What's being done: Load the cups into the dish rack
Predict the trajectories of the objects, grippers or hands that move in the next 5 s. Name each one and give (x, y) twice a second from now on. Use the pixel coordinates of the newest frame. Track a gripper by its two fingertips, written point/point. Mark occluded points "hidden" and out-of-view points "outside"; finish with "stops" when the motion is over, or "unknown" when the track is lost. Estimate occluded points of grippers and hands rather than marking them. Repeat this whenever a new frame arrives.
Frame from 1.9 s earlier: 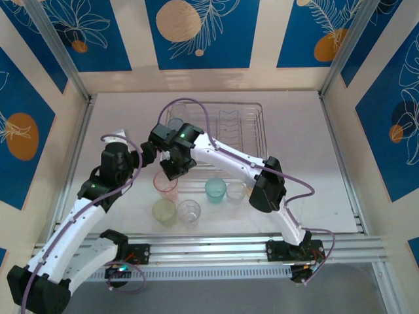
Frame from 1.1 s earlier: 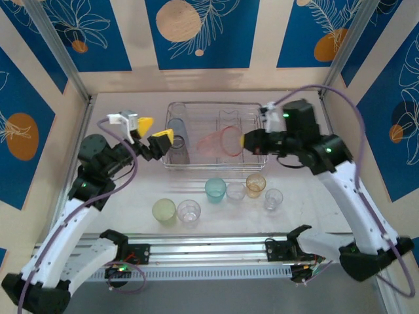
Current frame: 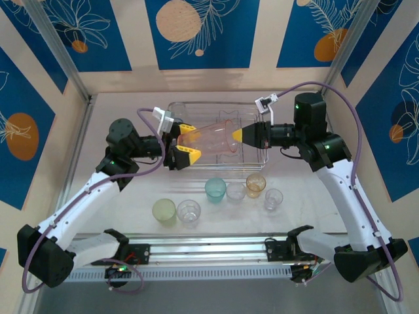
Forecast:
pink translucent cup: (209, 139) (209, 135) (210, 131) (208, 127) (203, 120) (202, 119) (204, 123) stops
robot's left gripper: (201, 135)/(201, 153) (202, 133)/(200, 152) (205, 131)/(202, 146) (201, 131)/(201, 141) (184, 104)/(197, 108) (188, 116)/(202, 123) (195, 118)/(207, 127) (197, 122)/(209, 131) (198, 122)/(209, 132) (199, 109)/(216, 124) (201, 102)/(217, 118)
robot's right gripper: (233, 135)/(233, 135) (234, 131)/(234, 131) (234, 129)/(234, 129) (230, 126)/(230, 126) (257, 124)/(266, 130) (274, 149)/(284, 157) (272, 157)/(282, 164) (269, 159)/(279, 166) (267, 160)/(277, 167) stops

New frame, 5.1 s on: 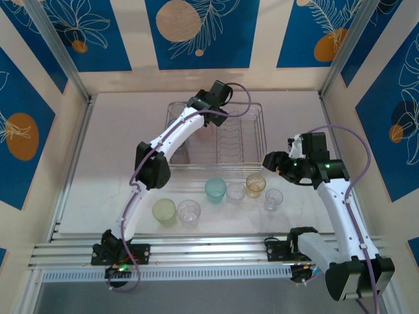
pale green cup: (164, 212) (164, 212) (164, 212) (164, 212) (164, 212) (165, 212) (165, 211) (173, 196) (217, 150) (221, 143) (216, 145)
robot's left gripper: (202, 99)/(218, 115) (201, 85)/(220, 98) (137, 122)/(163, 121) (134, 149)/(158, 146) (127, 167)/(149, 157) (118, 171)/(138, 157) (117, 175)/(136, 160) (117, 174)/(135, 159) (144, 147)/(160, 142) (194, 145)/(201, 156) (205, 147)/(207, 160)
robot's right gripper: (264, 163)/(275, 170) (253, 168)/(267, 171) (221, 183)/(233, 181) (211, 184)/(220, 180) (175, 198)/(185, 191) (166, 206)/(174, 199) (171, 205)/(174, 202) (175, 190)/(175, 190) (233, 145)/(233, 145) (239, 141)/(239, 141) (231, 144)/(231, 144)

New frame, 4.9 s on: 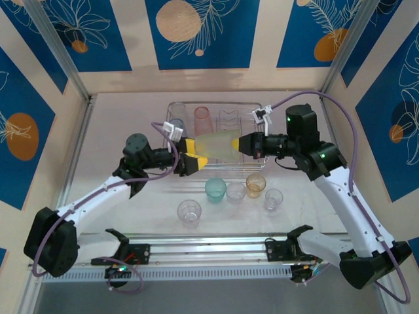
pale green cup: (217, 145) (211, 146) (207, 148) (206, 146) (206, 144) (208, 143) (209, 142) (205, 137) (200, 134) (202, 136) (204, 139)
robot's left gripper: (205, 147)/(207, 160) (209, 147)/(208, 160) (209, 145)/(209, 156) (209, 143)/(209, 154) (209, 140)/(209, 153) (211, 140)/(210, 151) (210, 143)/(210, 152) (196, 134)/(207, 139) (192, 130)/(206, 139) (192, 135)/(205, 145) (195, 138)/(206, 148)
robot's right gripper: (233, 144)/(233, 144) (226, 144)/(226, 144) (221, 147)/(221, 147) (220, 145)/(220, 145) (223, 141)/(223, 141) (223, 141)/(223, 141) (221, 143)/(222, 143) (241, 136)/(248, 137) (267, 144)/(273, 148) (267, 147)/(274, 151) (267, 148)/(274, 152)

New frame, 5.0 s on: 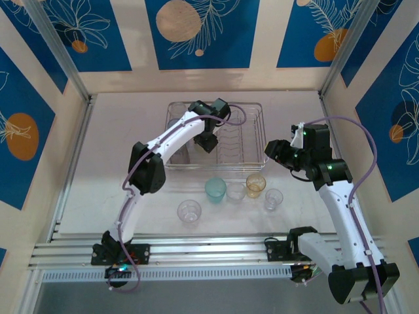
large clear cup: (189, 213) (189, 213) (189, 213) (189, 213) (189, 213) (189, 213) (189, 213) (189, 213) (188, 214) (210, 184) (231, 154)
robot's left gripper: (195, 138)/(206, 148) (196, 135)/(207, 144) (194, 129)/(210, 144) (192, 119)/(211, 133) (153, 134)/(179, 143) (120, 162)/(146, 156) (122, 172)/(145, 163) (125, 174)/(148, 165) (128, 174)/(150, 166) (130, 174)/(152, 166) (148, 154)/(167, 152)
robot's right gripper: (267, 148)/(274, 152) (266, 149)/(273, 153) (263, 150)/(270, 154) (244, 161)/(251, 163) (205, 194)/(214, 192) (190, 203)/(199, 199) (193, 206)/(202, 201) (194, 208)/(200, 204) (195, 208)/(199, 205) (197, 202)/(197, 202) (240, 159)/(240, 159)

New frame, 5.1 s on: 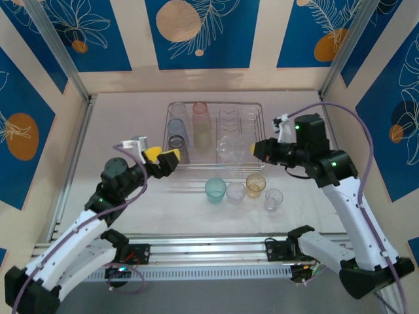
large clear cup: (236, 148) (225, 147) (215, 145) (207, 143) (208, 141) (207, 141) (199, 146) (203, 152) stops
robot's left gripper: (161, 148)/(177, 150) (198, 138)/(202, 147) (207, 139)/(206, 151) (208, 138)/(207, 148) (209, 140)/(208, 149) (203, 134)/(211, 139) (190, 147)/(205, 153) (196, 148)/(209, 158) (196, 149)/(209, 159) (194, 149)/(210, 159) (193, 148)/(212, 160)
robot's right gripper: (251, 150)/(251, 150) (243, 140)/(243, 140) (231, 141)/(231, 141) (223, 143)/(223, 143) (220, 142)/(220, 142) (231, 139)/(236, 141) (258, 145)/(265, 148) (262, 149)/(269, 151) (262, 149)/(269, 152) (259, 152)/(267, 155) (244, 168)/(253, 169)

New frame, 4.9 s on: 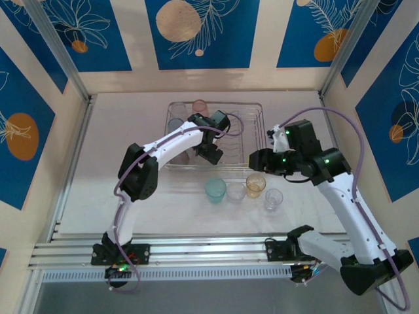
teal cup: (215, 190) (215, 190) (215, 190) (215, 190) (215, 190) (215, 190) (216, 191) (210, 188) (234, 148) (234, 143) (234, 139)
robot's left gripper: (193, 148)/(212, 160) (194, 145)/(213, 158) (192, 134)/(213, 147) (178, 144)/(198, 152) (194, 175)/(208, 178) (202, 184)/(214, 187) (208, 187)/(212, 188) (204, 186)/(205, 186) (225, 144)/(226, 144) (229, 131)/(229, 131) (231, 134)/(231, 134)
robot's right gripper: (249, 162)/(258, 164) (232, 179)/(242, 179) (222, 183)/(232, 181) (233, 180)/(243, 179) (261, 179)/(270, 182) (256, 175)/(265, 178) (258, 173)/(267, 176) (261, 172)/(270, 174) (260, 136)/(275, 144) (254, 132)/(260, 138) (240, 131)/(245, 135)

